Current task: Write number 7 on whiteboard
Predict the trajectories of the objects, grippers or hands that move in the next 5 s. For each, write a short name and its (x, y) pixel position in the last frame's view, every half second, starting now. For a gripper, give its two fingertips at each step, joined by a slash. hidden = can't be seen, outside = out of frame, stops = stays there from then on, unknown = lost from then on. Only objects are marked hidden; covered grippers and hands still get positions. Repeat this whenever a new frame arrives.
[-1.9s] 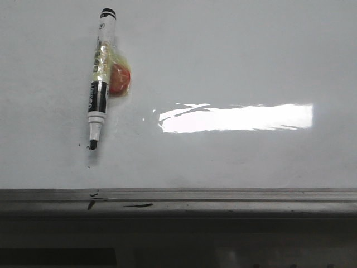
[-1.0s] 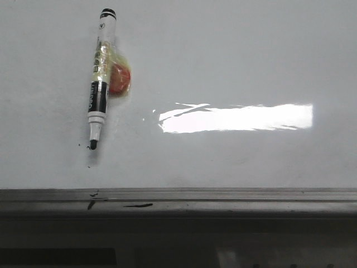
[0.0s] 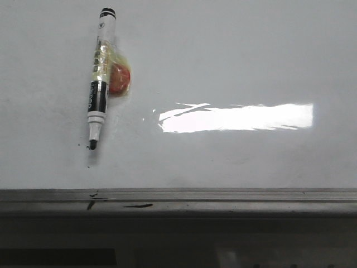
black-and-white marker with taped red magnet: (105, 77) (105, 77) (105, 77) (105, 77) (105, 77) (115, 79) (126, 97) (153, 112) (160, 116) stops
left gripper: outside outside outside outside (108, 60)/(75, 77) (132, 104)/(108, 112) (131, 143)/(114, 139) (128, 203)/(123, 165) (126, 218)/(125, 172) stops
right gripper: outside outside outside outside outside outside outside outside outside (151, 0)/(187, 8) (64, 56)/(142, 59)

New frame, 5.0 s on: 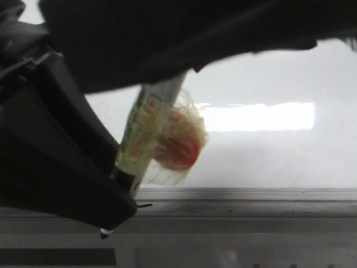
black-and-white marker with taped red magnet: (160, 117) (158, 131) hidden hidden (219, 0) (211, 5) (211, 10) (257, 2) (253, 87) (188, 22) (128, 27)
left gripper: (126, 218)/(125, 172) (128, 246)/(121, 195) outside outside outside outside outside outside outside outside (33, 78)/(47, 38)
right gripper: (64, 56)/(142, 59) (102, 57)/(146, 59) outside outside outside outside outside outside (228, 68)/(245, 61) outside outside

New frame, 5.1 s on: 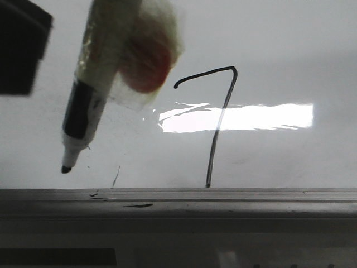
black-and-white marker with taped red magnet: (117, 33) (116, 38) (120, 64) (143, 62) (151, 84) (134, 76) (117, 95) (116, 95) (120, 100) stops
left gripper: (33, 78)/(47, 38) (122, 129)/(96, 85) (133, 157)/(108, 111) (158, 138)/(127, 110) (169, 122)/(140, 119) (155, 103)/(132, 109) (139, 121)/(114, 128) (139, 119)/(114, 128) (151, 110)/(120, 130) outside outside

